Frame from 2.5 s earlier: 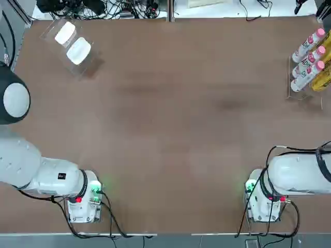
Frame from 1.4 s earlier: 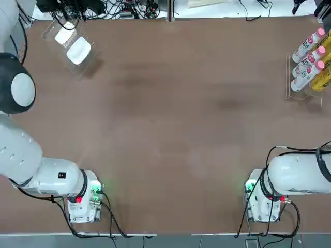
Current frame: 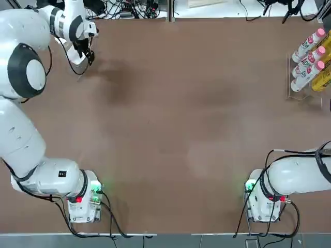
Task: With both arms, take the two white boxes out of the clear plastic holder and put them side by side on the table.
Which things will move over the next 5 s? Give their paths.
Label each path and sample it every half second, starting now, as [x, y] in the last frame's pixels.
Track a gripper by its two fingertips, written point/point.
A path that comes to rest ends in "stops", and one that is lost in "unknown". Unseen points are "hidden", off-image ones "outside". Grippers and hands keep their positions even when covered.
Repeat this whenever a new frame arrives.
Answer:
larger white box: [79, 51] [79, 51] [79, 51] [79, 50] [86, 46] [104, 50] [128, 58] [152, 66] [174, 76] [183, 90] [185, 91]
left gripper: [79, 56]/[91, 64] [76, 58]/[86, 66] [76, 59]/[83, 66] [77, 56]/[83, 61] [86, 51]/[92, 56] [106, 53]/[111, 58] [130, 61]/[136, 64] [155, 69]/[161, 71] [176, 80]/[183, 81] [184, 93]/[191, 95] [184, 88]/[195, 88]
right gripper: [264, 15]/[283, 23] [254, 14]/[269, 28] [245, 22]/[260, 36] [242, 22]/[257, 37] [241, 23]/[256, 37] [241, 23]/[256, 38] [241, 25]/[255, 40] [241, 27]/[254, 42] [241, 28]/[253, 44] [242, 27]/[253, 44] [237, 29]/[249, 46]

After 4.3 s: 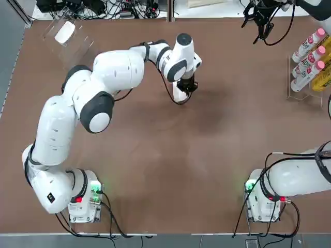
left gripper: [183, 93]/[189, 95] [186, 94]/[192, 95] [183, 79]/[200, 78] [149, 58]/[165, 56] [112, 50]/[128, 50] [86, 46]/[100, 52] [73, 41]/[85, 50] [65, 39]/[76, 49] [62, 38]/[71, 47] [62, 37]/[69, 43] [64, 36]/[68, 40]
right gripper: [242, 27]/[253, 44] [242, 27]/[253, 44] [231, 33]/[244, 48] [210, 55]/[225, 67] [199, 76]/[213, 84] [194, 85]/[207, 93] [189, 90]/[201, 100] [185, 91]/[196, 102] [183, 90]/[192, 101] [183, 90]/[190, 100] [182, 89]/[188, 100]

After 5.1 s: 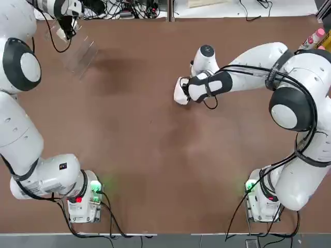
larger white box: [183, 91] [185, 82] [189, 68] [196, 51] [202, 44] [203, 45] stops
smaller white box: [66, 31] [87, 33] [113, 40] [141, 58] [164, 72] [166, 73] [166, 74] [166, 73] [166, 74] [171, 79] [176, 85]
left gripper: [65, 36]/[69, 40] [87, 36]/[92, 40] [114, 42]/[119, 45] [142, 61]/[147, 64] [164, 75]/[170, 78] [166, 77]/[172, 79] [167, 77]/[173, 79] [166, 77]/[172, 79] [167, 78]/[172, 80] [171, 83]/[177, 85] [175, 88]/[182, 89]
right gripper: [182, 89]/[188, 100] [185, 79]/[189, 90] [188, 64]/[191, 76] [195, 47]/[195, 58] [200, 40]/[200, 52] stops

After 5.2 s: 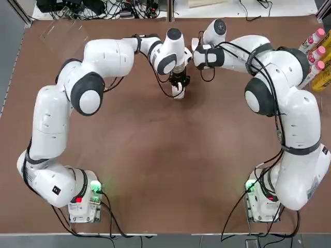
left gripper: [176, 89]/[183, 90] [169, 83]/[183, 83] [146, 63]/[161, 62] [123, 42]/[139, 40] [98, 32]/[115, 30] [77, 26]/[96, 24] [64, 23]/[83, 22] [63, 24]/[82, 24] stops
right gripper: [200, 42]/[200, 54] [199, 42]/[199, 55] [198, 41]/[199, 56] [197, 40]/[198, 57] [189, 57]/[196, 72] [184, 68]/[196, 80] [183, 75]/[196, 81] [182, 80]/[195, 84] [179, 82]/[193, 86] [178, 83]/[191, 88] [178, 85]/[190, 90]

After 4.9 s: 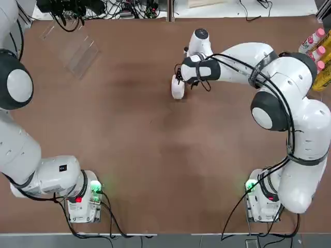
smaller white box: [178, 87] [178, 87] [178, 87] [178, 87] [178, 86] [177, 86] [178, 74] [179, 58] [203, 39] [231, 28] [233, 33]
left gripper: [65, 26]/[83, 26] [64, 26]/[83, 25] [62, 20]/[81, 19] [60, 19]/[80, 18] [57, 18]/[77, 17] [54, 16]/[73, 15] [53, 14]/[72, 13] [53, 15]/[72, 14] stops
right gripper: [178, 84]/[191, 89] [178, 87]/[188, 94] [178, 87]/[185, 93] [178, 87]/[184, 92] [178, 87]/[183, 91] [178, 85]/[183, 89] [179, 72]/[183, 78] [180, 55]/[184, 64] [205, 36]/[207, 44] [233, 26]/[233, 35] [233, 30]/[234, 39]

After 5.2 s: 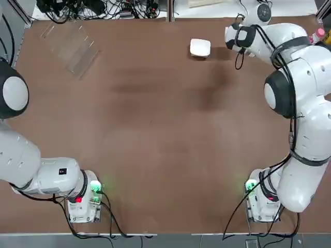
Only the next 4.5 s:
smaller white box: [234, 35] [229, 42] [226, 45] [225, 47] stops
left gripper: [55, 17]/[74, 16] [55, 17]/[74, 16] [55, 18]/[74, 17] [54, 18]/[73, 17] [54, 18]/[73, 17] [53, 17]/[72, 16] [52, 15]/[71, 14] [47, 13]/[66, 12] stops
right gripper: [234, 32]/[234, 41] [229, 39]/[229, 49] [226, 41]/[227, 51] [225, 43]/[225, 53] [224, 44]/[224, 53] [223, 44]/[224, 54] [223, 42]/[224, 56] [223, 41]/[224, 58] [224, 42]/[225, 60] [226, 44]/[227, 61]

